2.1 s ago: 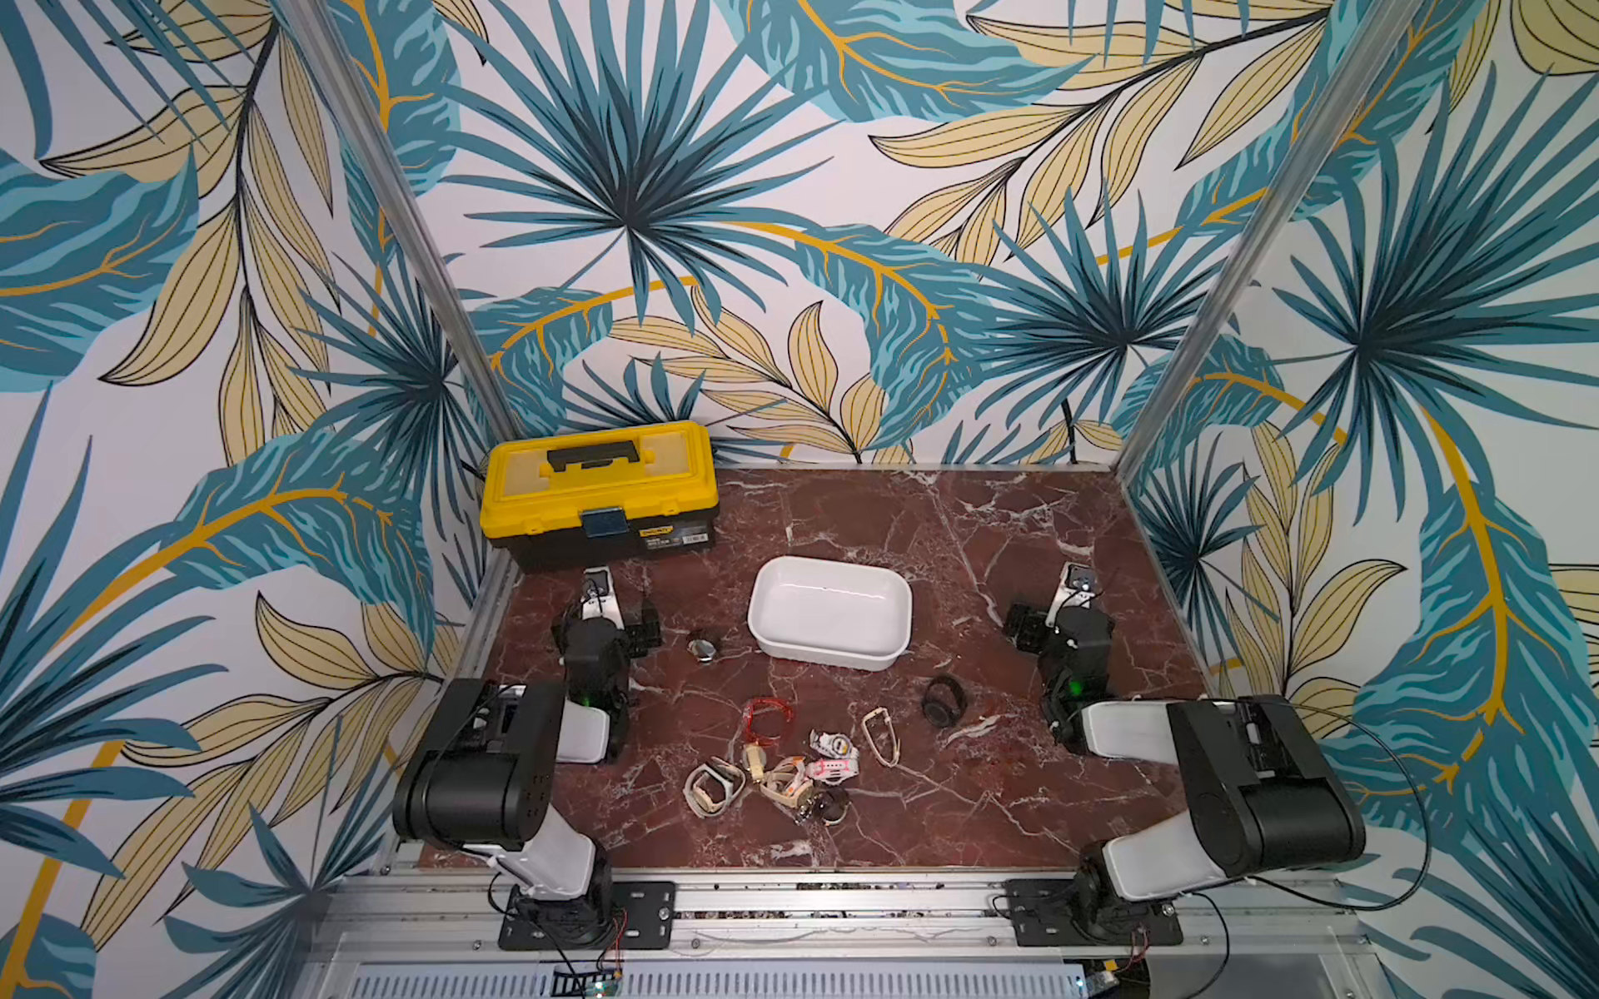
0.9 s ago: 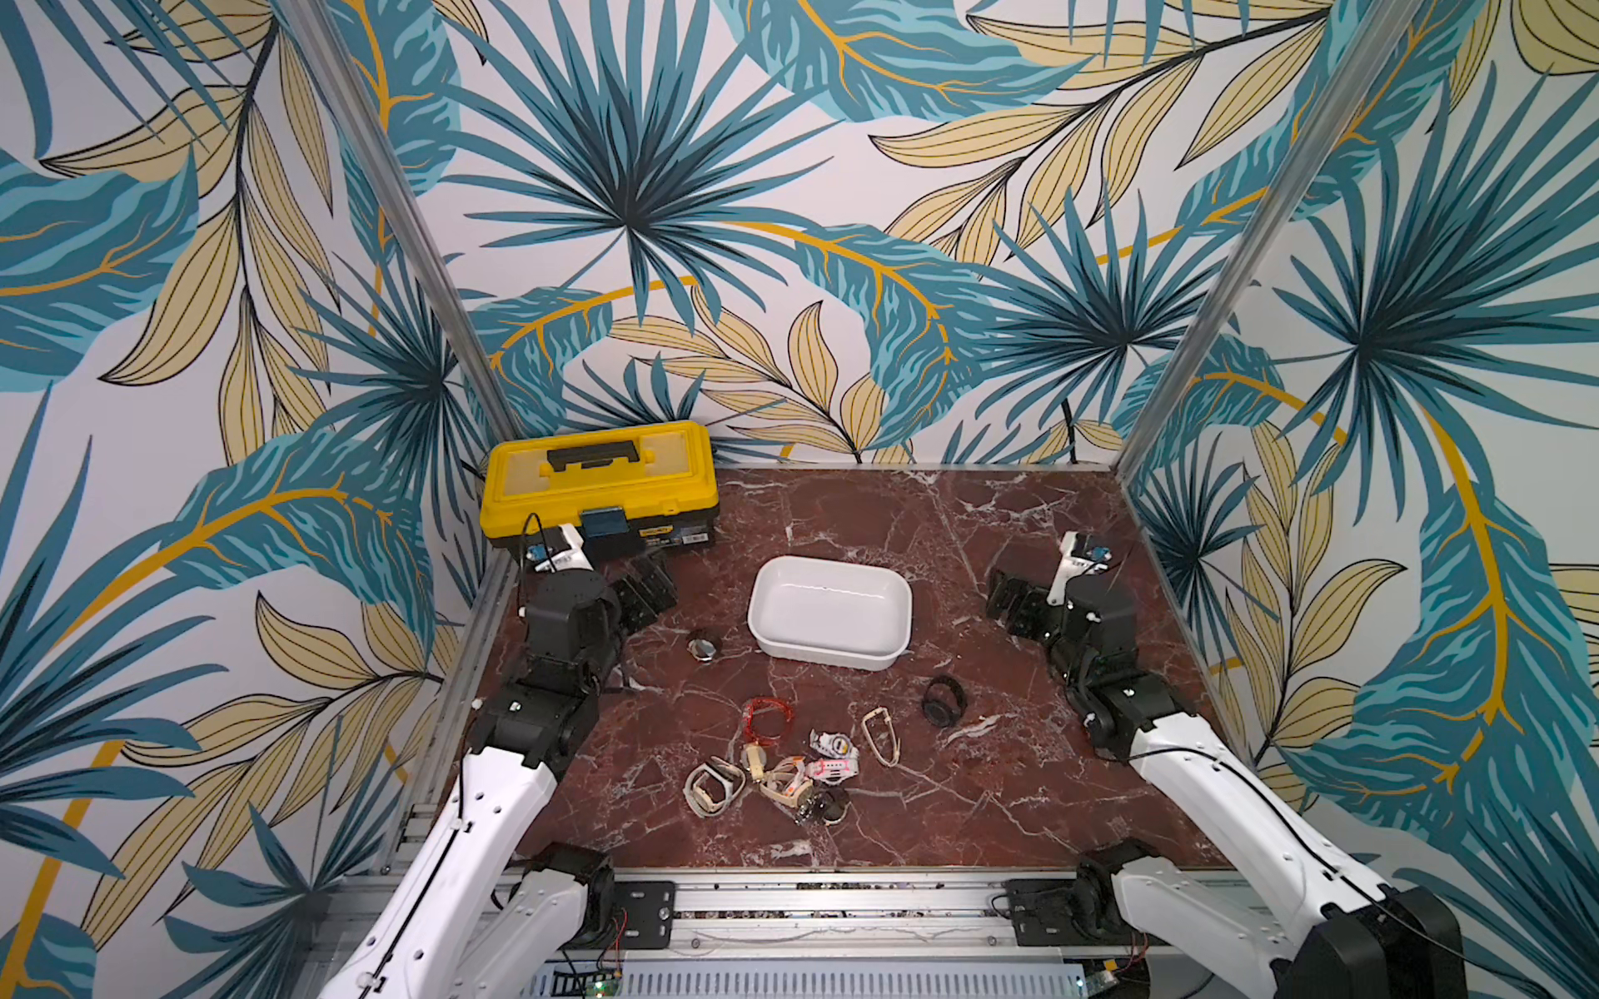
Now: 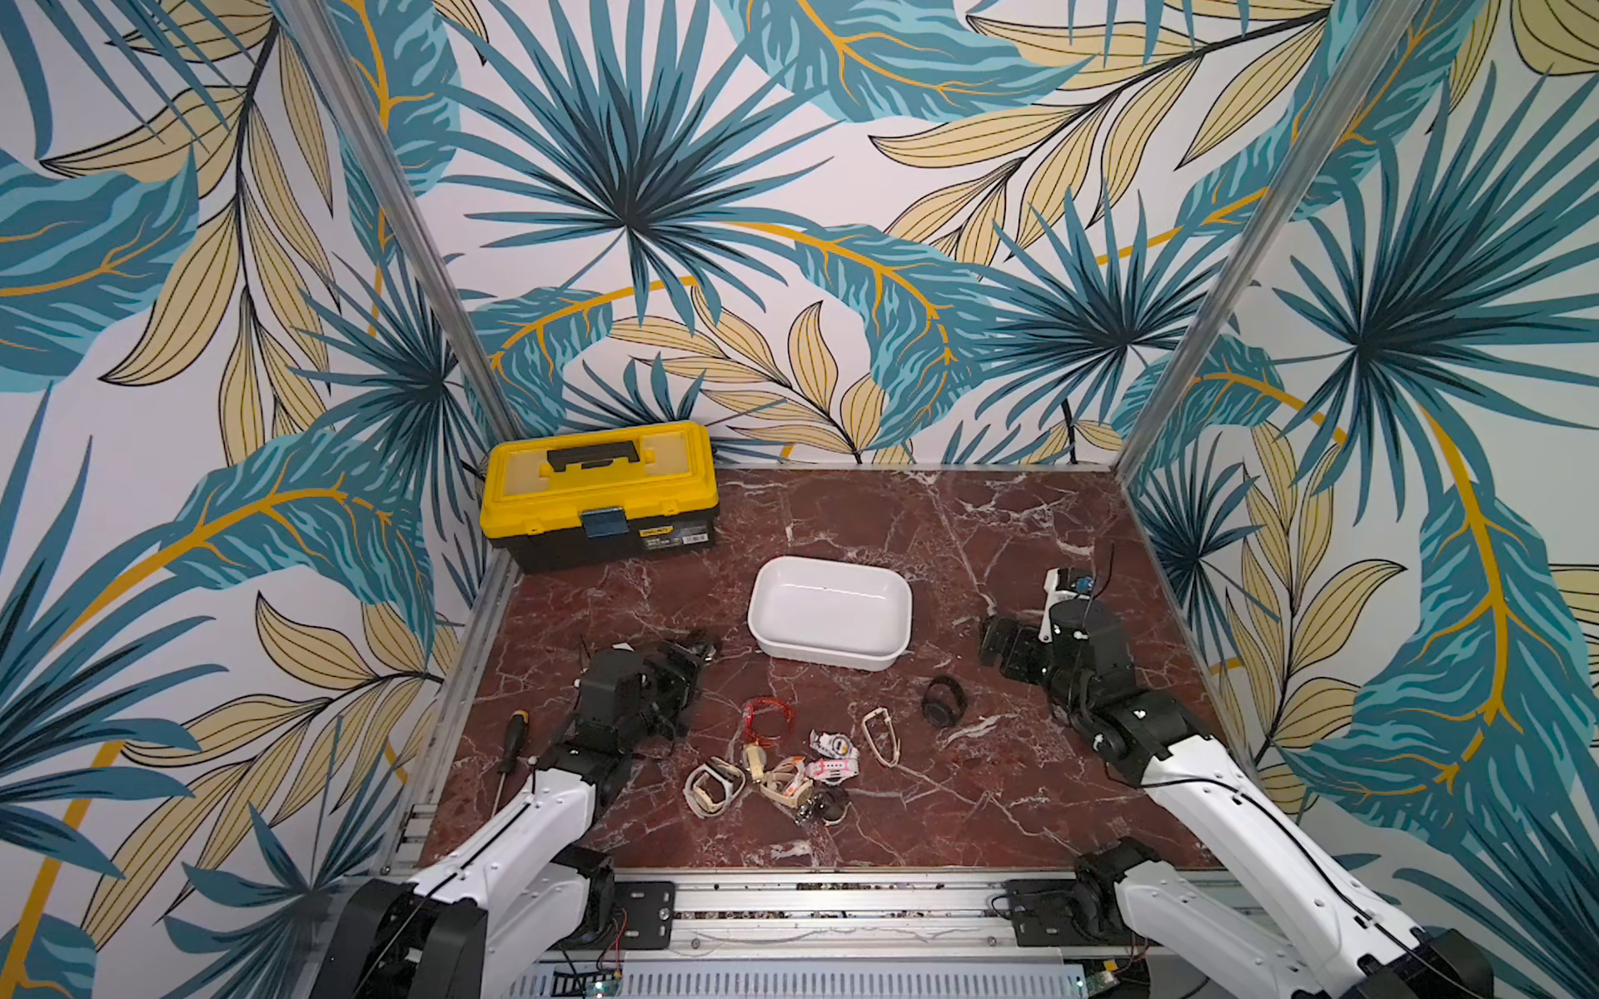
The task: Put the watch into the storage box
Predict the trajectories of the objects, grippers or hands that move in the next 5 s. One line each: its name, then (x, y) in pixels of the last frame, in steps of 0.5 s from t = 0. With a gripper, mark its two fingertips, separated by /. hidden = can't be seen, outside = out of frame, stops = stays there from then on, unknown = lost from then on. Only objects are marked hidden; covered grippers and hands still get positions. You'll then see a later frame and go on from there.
silver metal watch: (702, 647) (702, 647) hidden hidden hidden (772, 599) (786, 599) stops
robot's left gripper: (697, 688)/(706, 641) (703, 669)/(708, 632) (701, 653)/(706, 631) (702, 630)/(703, 626) (714, 620)/(716, 617) (810, 584)/(813, 584) (810, 619)/(813, 621) (806, 602)/(809, 602) (793, 613)/(802, 616) (786, 603)/(821, 614) (761, 570)/(826, 587)
robot's right gripper: (983, 622)/(1045, 638) (979, 627)/(1042, 642) (979, 631)/(1041, 646) (981, 636)/(1044, 651) (981, 639)/(1044, 654) (983, 642)/(1046, 656) (937, 667)/(996, 668) (906, 669)/(963, 660) stops

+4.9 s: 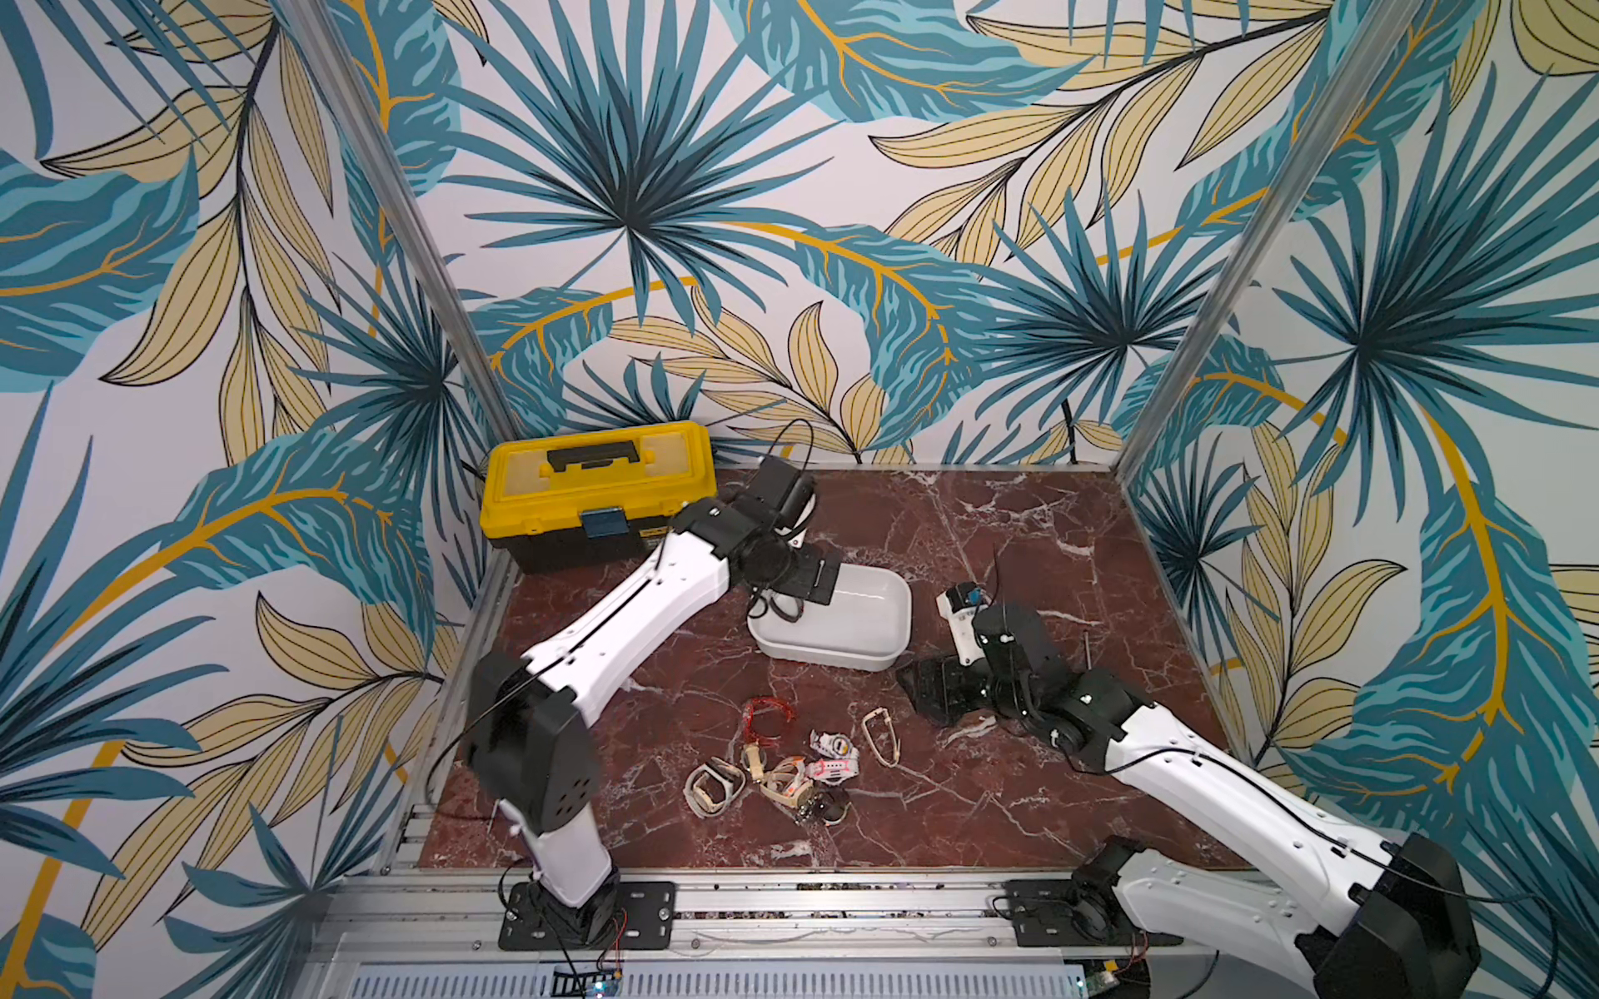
beige strap watch: (879, 734) (879, 734) (879, 734) (881, 735) (886, 733) (886, 697) (848, 617) (827, 604) stops
robot's left gripper: (769, 567)/(833, 583) (747, 668)/(805, 708) (769, 722)/(824, 781) (759, 705)/(819, 763) (753, 700)/(814, 756) (741, 696)/(805, 749) (735, 694)/(800, 745) (728, 693)/(794, 741) (725, 692)/(792, 739) (729, 690)/(796, 738) (739, 693)/(805, 742)
robot's right gripper: (898, 674)/(955, 662) (887, 724)/(939, 712) (889, 741)/(919, 731) (887, 736)/(910, 729) (888, 723)/(889, 722) (902, 674)/(904, 674) (850, 596)/(852, 595) (833, 589)/(835, 589) (827, 590)/(829, 590) (821, 595)/(838, 594) (828, 568)/(861, 568)

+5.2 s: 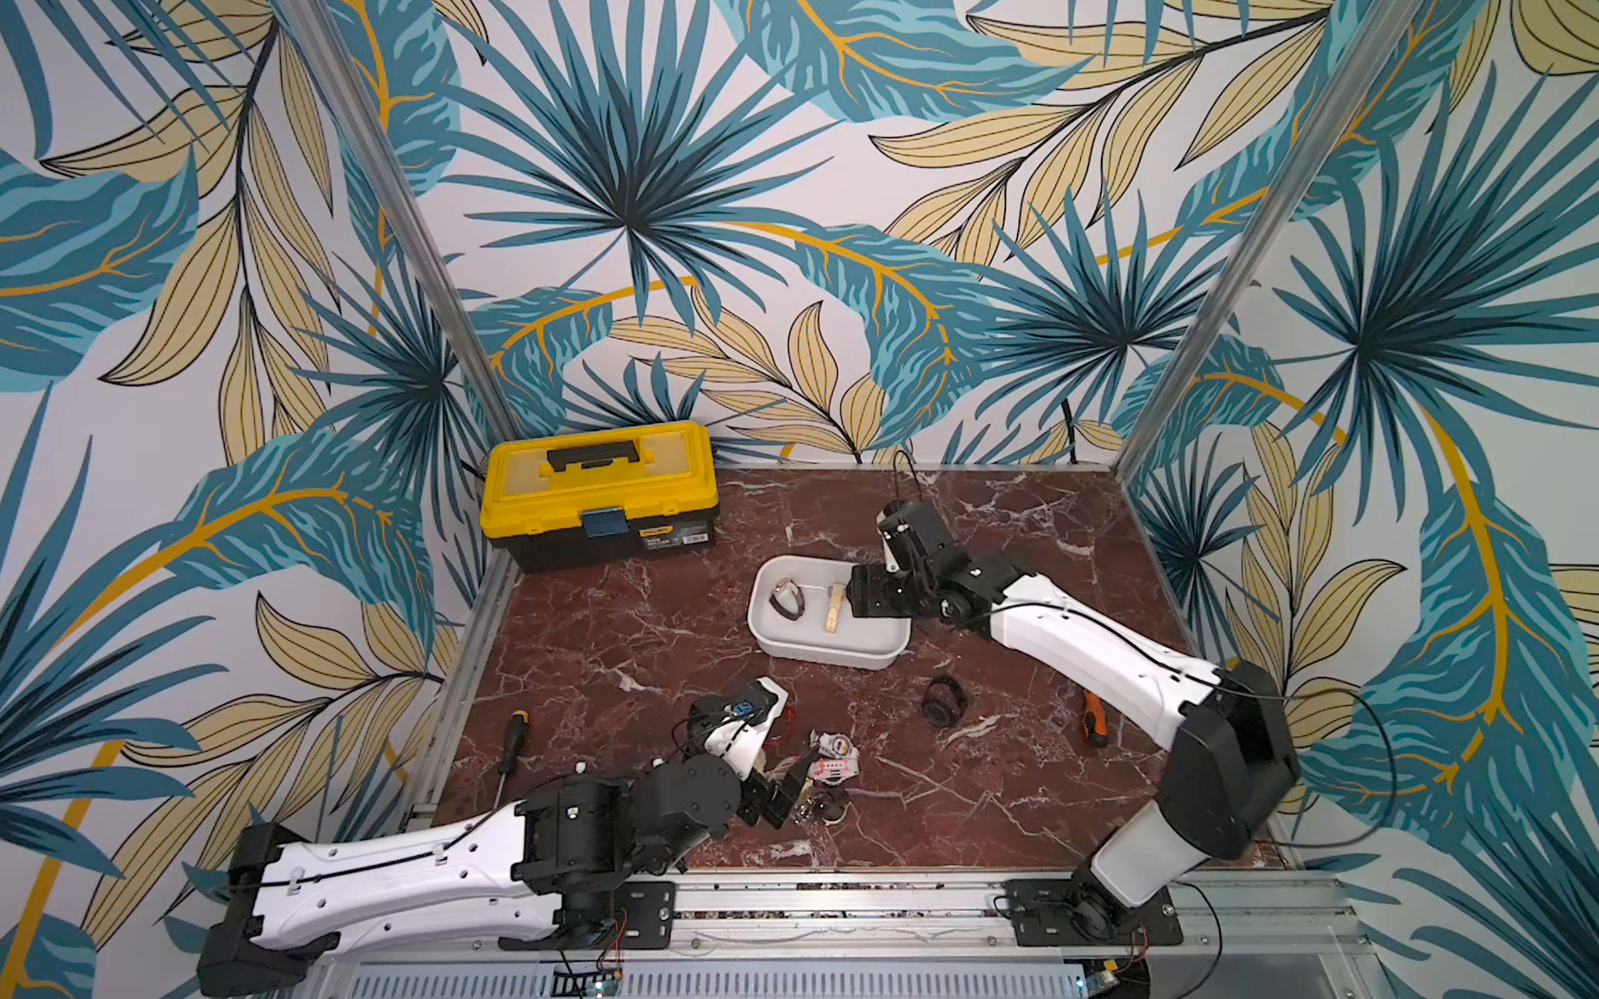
chunky black watch: (942, 702) (942, 702) (942, 702) (942, 702) (942, 702) (942, 702) (942, 702) (942, 704) (939, 709) (934, 639) (835, 599)
robot's left gripper: (750, 699)/(814, 750) (825, 708)/(880, 753) (897, 692)/(946, 720) (894, 684)/(943, 709) (892, 673)/(938, 698) (906, 662)/(948, 684) (912, 673)/(937, 687) (919, 685)/(937, 695) (929, 695)/(931, 696) (914, 621)/(916, 622) (797, 589)/(799, 590)
robot's right gripper: (849, 591)/(895, 591) (941, 659)/(1004, 665) (970, 671)/(1035, 681) (987, 676)/(1053, 689) (990, 677)/(1055, 690) (988, 679)/(1054, 691) (989, 678)/(1055, 690) (987, 678)/(1053, 689) (982, 681)/(1048, 690) (976, 685)/(1037, 686) (965, 684)/(1025, 684)

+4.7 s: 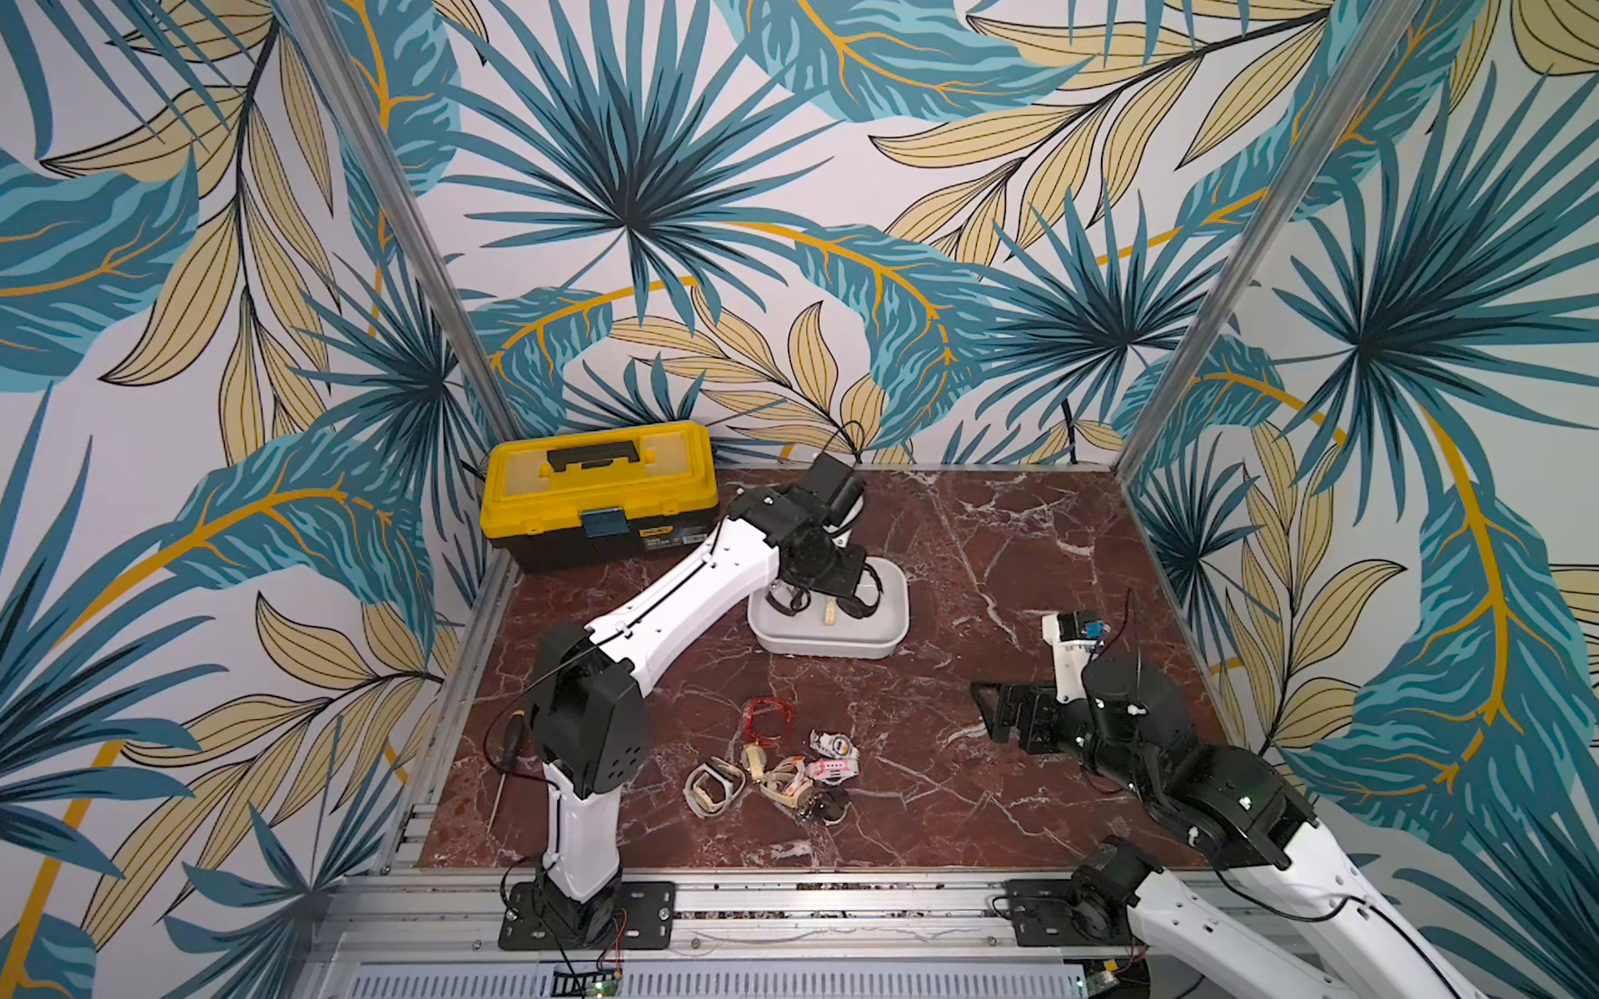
chunky black watch: (857, 592) (821, 604) (799, 613) stops
robot's left gripper: (843, 581)/(845, 582) (797, 596)/(799, 596) (787, 598)/(789, 599) (786, 606)/(792, 607) (775, 607)/(805, 614) (747, 583)/(813, 595) (723, 664)/(784, 693) (728, 688)/(788, 720) (751, 732)/(805, 795) (749, 731)/(806, 799) (757, 749)/(808, 824)
robot's right gripper: (972, 686)/(1033, 686) (962, 682)/(1022, 682) (956, 680)/(1016, 680) (952, 678)/(1012, 677) (944, 683)/(1003, 682) (878, 714)/(926, 709) (811, 780)/(852, 779) (816, 791)/(856, 806) (788, 798)/(821, 822) (799, 783)/(826, 806) (808, 785)/(832, 805)

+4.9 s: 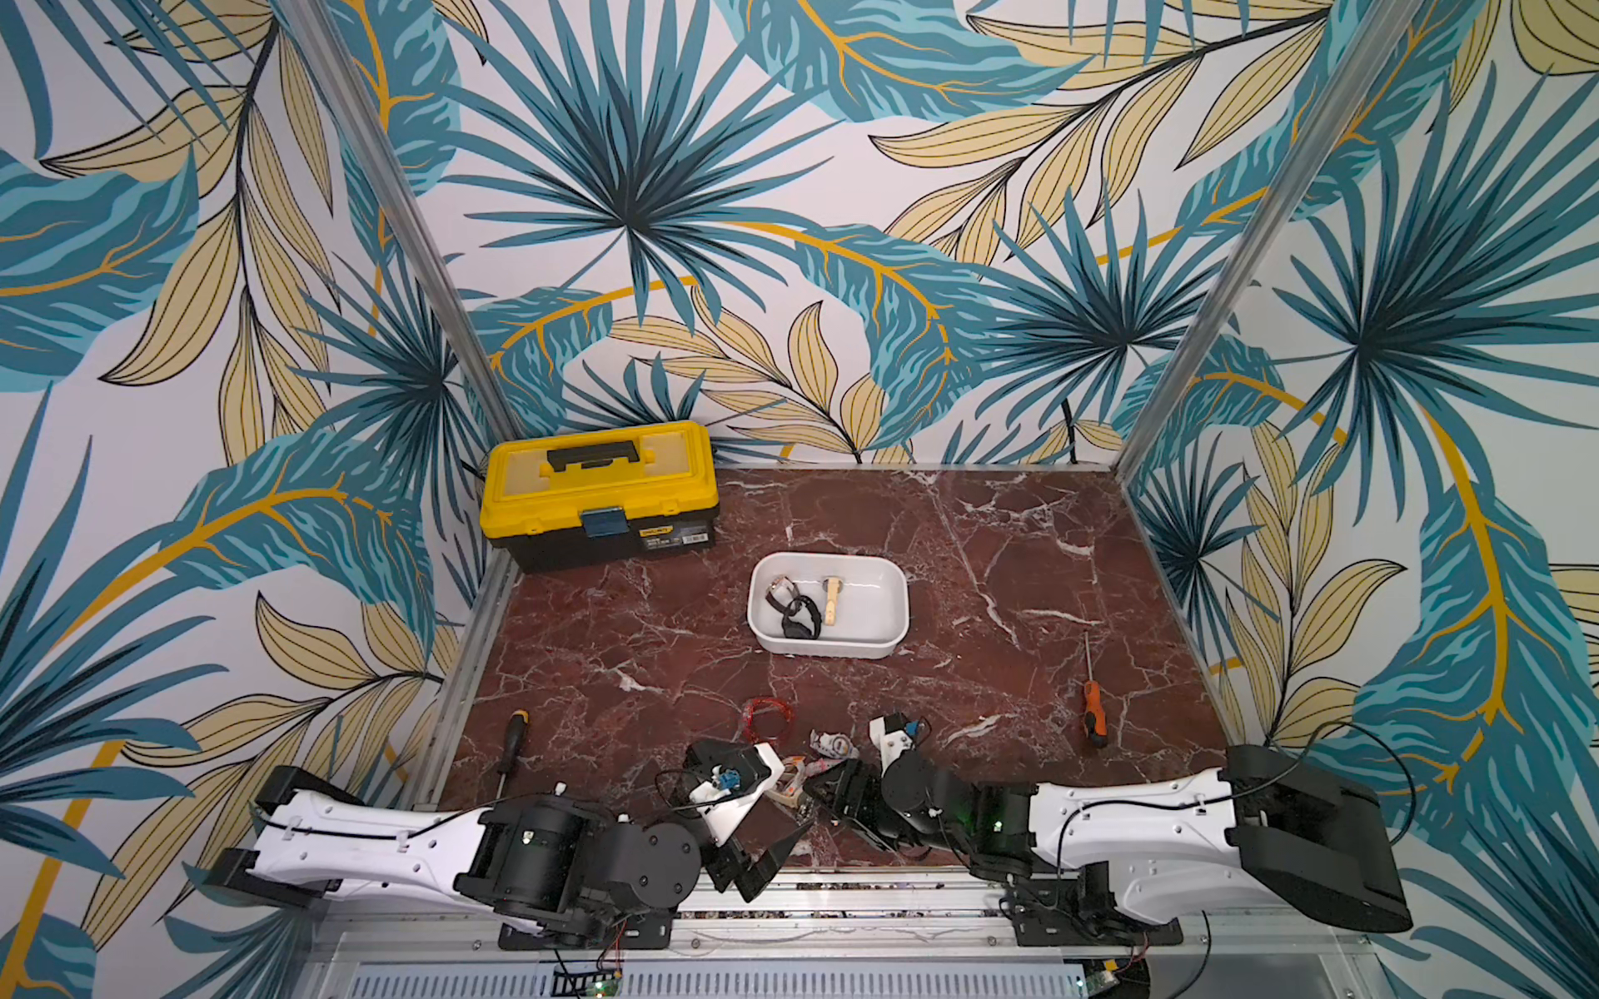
dark brown watch: hidden (830, 799) (832, 797) (832, 797) (839, 782) hidden hidden hidden (864, 619) (870, 624) (876, 627)
robot's left gripper: (758, 749)/(809, 824) (752, 749)/(804, 823) (752, 749)/(803, 823) (750, 748)/(802, 820) (746, 745)/(801, 814) (740, 739)/(796, 807) (736, 736)/(793, 802) (733, 734)/(791, 800) (736, 734)/(794, 801) (738, 734)/(796, 798) (729, 723)/(793, 776)
robot's right gripper: (806, 785)/(831, 805) (817, 788)/(834, 801) (826, 787)/(834, 793) (830, 792)/(831, 793) (834, 773)/(835, 774) (852, 725)/(853, 725) (851, 617)/(853, 617) (840, 594)/(842, 594) (848, 599)/(849, 599) (843, 611)/(862, 603) (829, 589)/(883, 577)

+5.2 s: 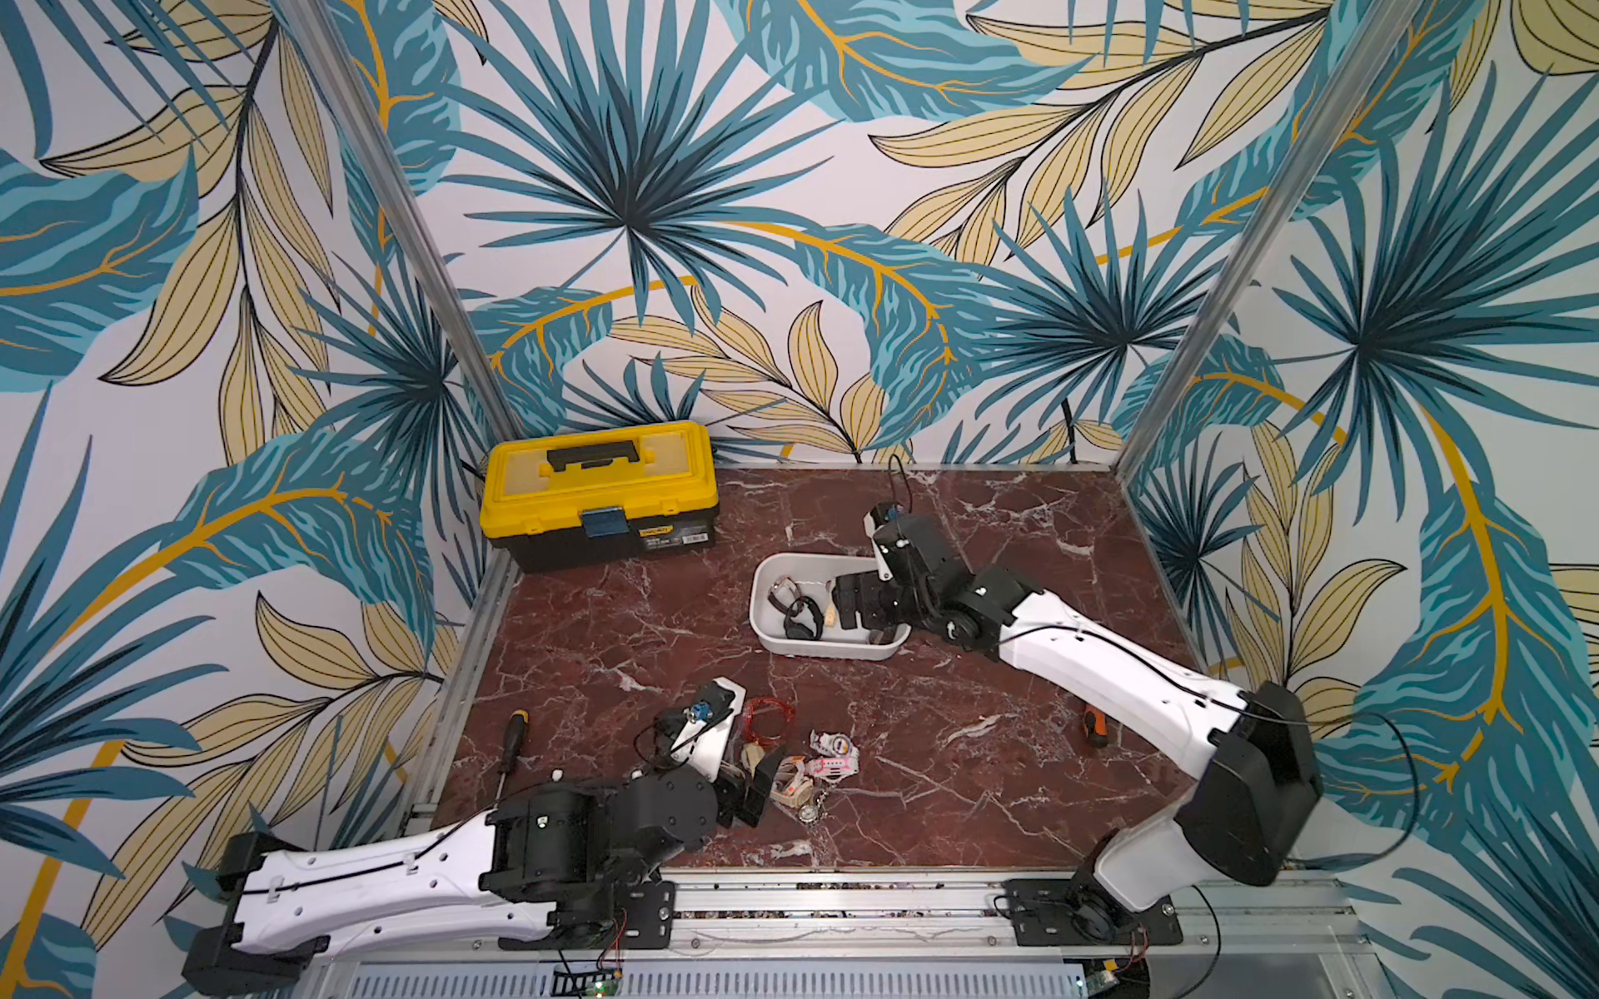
robot's left gripper: (716, 709)/(784, 748) (713, 708)/(779, 726) (733, 684)/(796, 715) stops
robot's right gripper: (835, 595)/(895, 585) (879, 641)/(938, 632) (846, 612)/(893, 623) (854, 612)/(889, 628) (857, 610)/(885, 623) (859, 613)/(878, 621) (858, 612)/(861, 614) (856, 587)/(860, 588) (857, 612)/(861, 612) (845, 619)/(868, 619) (843, 597)/(890, 601)

